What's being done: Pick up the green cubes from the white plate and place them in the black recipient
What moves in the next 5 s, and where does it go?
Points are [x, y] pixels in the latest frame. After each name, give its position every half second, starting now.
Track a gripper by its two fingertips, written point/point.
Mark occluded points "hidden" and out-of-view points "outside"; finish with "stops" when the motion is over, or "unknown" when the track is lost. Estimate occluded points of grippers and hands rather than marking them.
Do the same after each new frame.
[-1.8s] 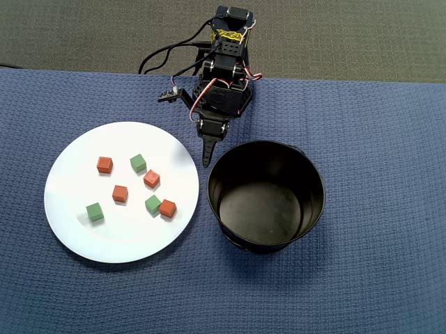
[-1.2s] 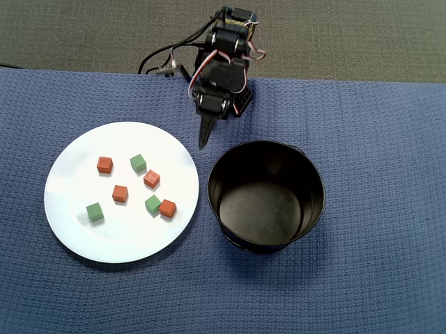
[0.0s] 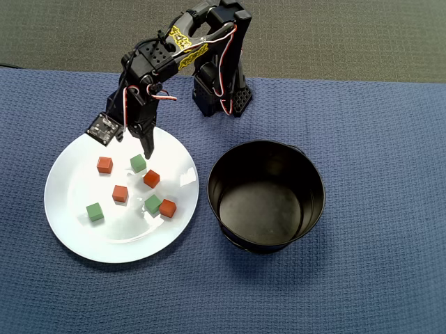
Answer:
green cube: [138, 164] [138, 164] [138, 164] [137, 162] [136, 157] [138, 150] [227, 155] [275, 190] stops
gripper: [121, 145]/[138, 156] [127, 152]/[147, 166] [126, 160]/[145, 174] [127, 164]/[129, 166] [129, 160]/[131, 161] [130, 155]/[131, 157] [216, 159]/[218, 160] [243, 172]/[265, 185] [135, 177]/[138, 197] [127, 184]/[138, 200] [130, 196]/[141, 212]

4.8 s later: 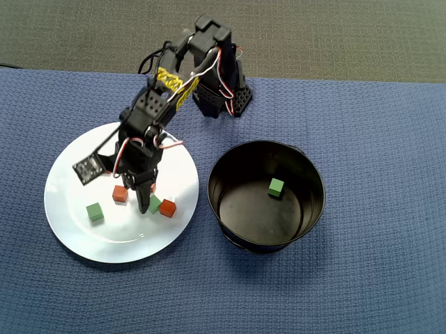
green cube: [153, 204] hidden [153, 205] [152, 203] [147, 186] [182, 189] [226, 197] [271, 205] [279, 207] stops
red cube: [167, 208] [167, 208] [168, 209] [169, 200] stops
gripper: [128, 193]/[138, 208] [137, 204]/[150, 220] [146, 204]/[160, 219] [152, 202]/[156, 207] [142, 196]/[144, 198] [212, 180]/[213, 182] [260, 175]/[284, 190] [130, 186]/[139, 205] [101, 198]/[102, 216] [95, 202]/[96, 220] [97, 203]/[99, 215]

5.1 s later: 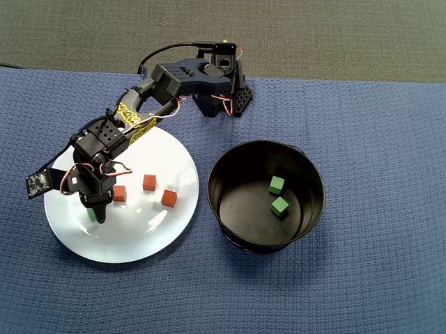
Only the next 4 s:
green cube: [95, 212] hidden hidden [105, 181] [209, 178] [267, 194] stops
gripper: [96, 203]/[99, 215] [89, 209]/[93, 219] [89, 208]/[90, 211] [78, 169]/[78, 171] [220, 175]/[221, 176] [232, 166]/[240, 175] [205, 155]/[205, 155] [204, 162]/[204, 162] unknown

